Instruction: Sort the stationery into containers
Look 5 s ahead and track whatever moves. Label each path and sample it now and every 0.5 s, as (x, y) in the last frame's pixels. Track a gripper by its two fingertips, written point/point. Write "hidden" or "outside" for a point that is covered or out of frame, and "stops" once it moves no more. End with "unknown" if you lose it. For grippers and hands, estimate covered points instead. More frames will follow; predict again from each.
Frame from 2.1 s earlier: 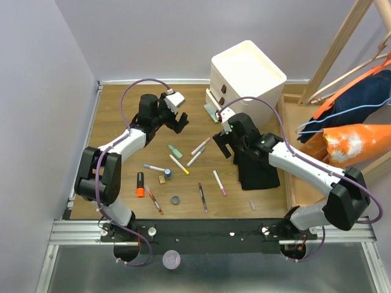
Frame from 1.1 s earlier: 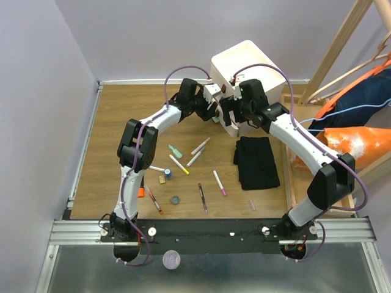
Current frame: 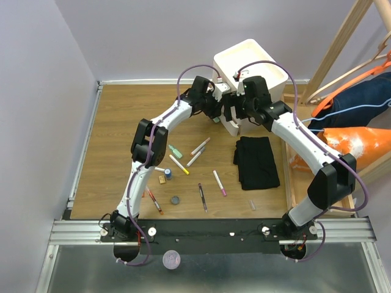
robot's left gripper: (216, 111)/(220, 115) (216, 119)/(216, 119) (209, 121)/(215, 127) (214, 107)/(219, 112) (213, 106)/(217, 108) (211, 109)/(215, 106) (211, 113)/(214, 110) (212, 116)/(214, 112) (214, 113)/(216, 110) stops
robot's right gripper: (226, 113)/(245, 107) (226, 112)/(245, 107) (226, 111)/(245, 106) (226, 111)/(245, 106) (225, 109)/(244, 102) (223, 108)/(242, 101) (221, 106)/(240, 99) (221, 102)/(240, 96) stops

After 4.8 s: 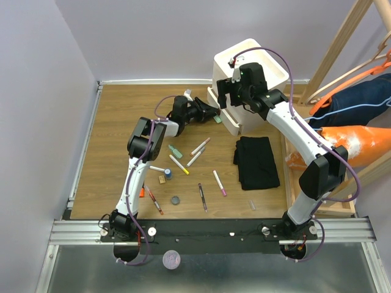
white bottom drawer: (224, 112) (222, 112) (220, 113) (217, 114) (214, 115) stops
pale green highlighter: (213, 114) (210, 115) (207, 116) (201, 118) (195, 120) (194, 120) hidden hidden hidden hidden (194, 120)
robot's left gripper: (215, 113)/(217, 110) (217, 111)/(217, 111) (207, 112)/(207, 112) (194, 116)/(194, 116) (189, 119)/(189, 117) (178, 111)/(187, 105) (137, 148)/(155, 149) (119, 147)/(139, 148) (116, 144)/(135, 143) (107, 138)/(126, 136) (103, 147)/(123, 145)
robot's right gripper: (220, 100)/(239, 94) (220, 100)/(239, 94) (219, 100)/(238, 94) (218, 102)/(237, 96) (221, 105)/(239, 99) (219, 118)/(235, 109) (206, 134)/(219, 121) (191, 147)/(198, 132) (187, 150)/(192, 134) (174, 150)/(176, 134) (163, 175)/(159, 157)

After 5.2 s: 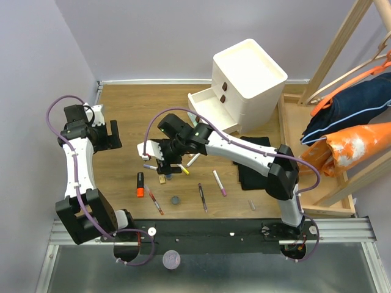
blue and grey cylinder: (168, 174) hidden hidden hidden (175, 174) (187, 173) stops
robot's left gripper: (101, 148)/(121, 145) (96, 150)/(114, 144) (95, 150)/(114, 144) (93, 151)/(112, 144) (93, 152)/(112, 146) (95, 152)/(113, 145) (96, 152)/(114, 145) (97, 154)/(114, 147) (97, 154)/(115, 147) (98, 155)/(115, 148) (102, 155)/(119, 148)
robot's right gripper: (164, 175)/(159, 157) (166, 187)/(160, 173) (162, 187)/(158, 174) (159, 185)/(157, 178) (159, 184)/(158, 179) (148, 171)/(147, 167) (162, 182)/(162, 172) (163, 181)/(163, 174) (164, 178)/(165, 172) (165, 174)/(165, 173) (178, 136)/(179, 134)

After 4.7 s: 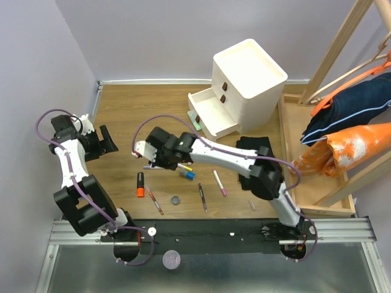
small tan eraser: hidden hidden (211, 125) hidden hidden (222, 128) stops
robot's left gripper: (100, 156)/(117, 149) (103, 155)/(119, 148) (103, 155)/(120, 148) (105, 154)/(122, 149) (129, 157)/(144, 158) (127, 153)/(144, 154) (106, 155)/(124, 151) stops
robot's right gripper: (166, 167)/(167, 165) (201, 121)/(202, 120) (204, 118)/(208, 113) (201, 123)/(207, 114) (192, 153)/(196, 143) (182, 178)/(183, 169) (177, 172)/(179, 162) (174, 153)/(179, 144) (171, 158)/(178, 148) (173, 156)/(177, 150) (177, 147)/(179, 144)

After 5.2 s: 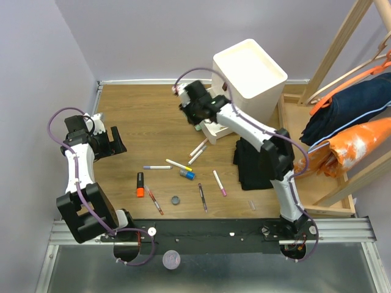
white bottom drawer: (213, 115) (213, 115) (213, 115) (213, 115) (215, 114) (218, 114) (223, 111) stops
robot's left gripper: (108, 154)/(126, 149) (111, 154)/(129, 149) (112, 153)/(129, 148) (112, 153)/(129, 148) (112, 153)/(130, 148) (113, 153)/(130, 148) (113, 153)/(130, 148) (113, 152)/(130, 147) (149, 129)/(158, 123) (193, 90)/(196, 84) (211, 99)/(212, 94)
robot's right gripper: (190, 122)/(192, 120) (202, 113)/(208, 109) (198, 115)/(198, 115) (193, 124)/(193, 124) (199, 118)/(199, 118) (206, 113)/(206, 113) (217, 111)/(217, 111) (222, 111)/(222, 111) (193, 97)/(203, 89) (218, 78)/(232, 75) (227, 74)/(243, 71)

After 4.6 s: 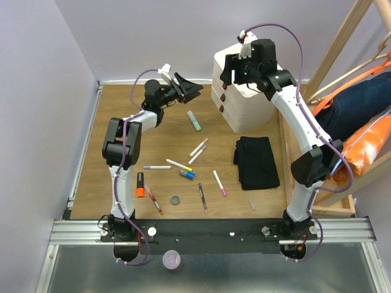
robot's left gripper: (199, 92)/(202, 86) (211, 97)/(212, 92) (218, 101)/(219, 96) (221, 99)/(221, 95) (216, 105)/(216, 105) (211, 93)/(211, 88) (223, 101)/(224, 96) (220, 102)/(221, 98) (214, 100)/(215, 96) (223, 100)/(224, 97) (223, 100)/(223, 100)
robot's right gripper: (220, 77)/(235, 74) (229, 74)/(244, 70) (230, 74)/(246, 69) (231, 75)/(246, 70) (231, 76)/(246, 72) stops

